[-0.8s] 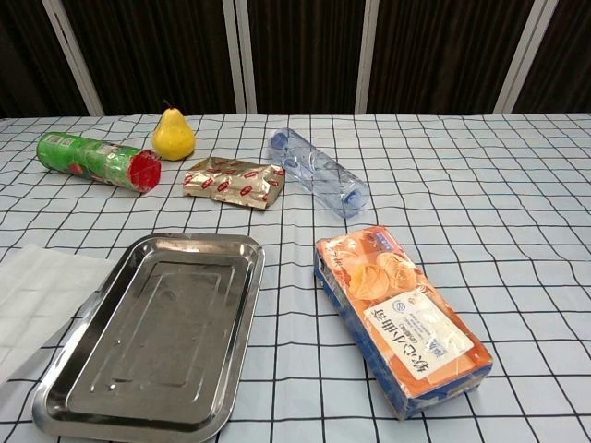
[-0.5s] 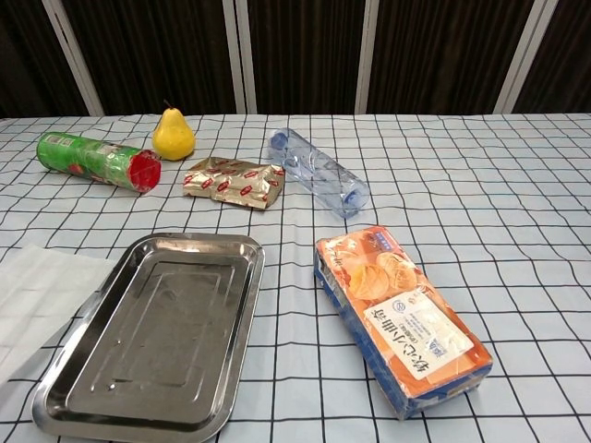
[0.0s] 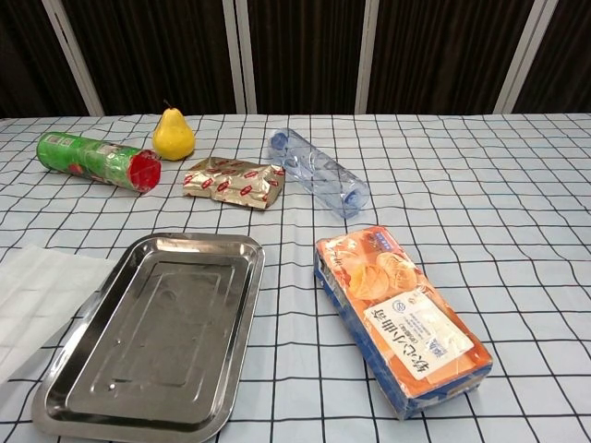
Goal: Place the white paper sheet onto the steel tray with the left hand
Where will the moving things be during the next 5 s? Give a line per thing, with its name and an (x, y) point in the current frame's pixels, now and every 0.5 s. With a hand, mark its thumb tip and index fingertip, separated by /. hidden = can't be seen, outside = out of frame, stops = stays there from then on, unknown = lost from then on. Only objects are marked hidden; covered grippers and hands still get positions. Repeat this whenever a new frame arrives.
white paper sheet: (30, 306) (30, 306) (30, 306) (44, 303) (44, 242) (69, 199) (170, 235) (170, 294) (167, 334) (161, 336) (151, 334)
left robot hand: outside outside outside outside outside (40, 145)/(45, 145) (136, 194)/(139, 195) (120, 305)/(124, 307) (114, 373)/(117, 376) (106, 366)/(110, 368) (59, 372)/(163, 298)

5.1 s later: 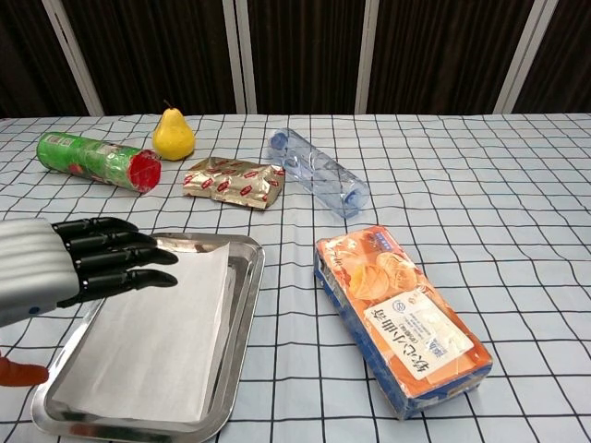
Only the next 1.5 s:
left robot hand: (48, 375)/(177, 281) (44, 341)/(139, 291) (80, 359)/(165, 315) (91, 362)/(173, 319)

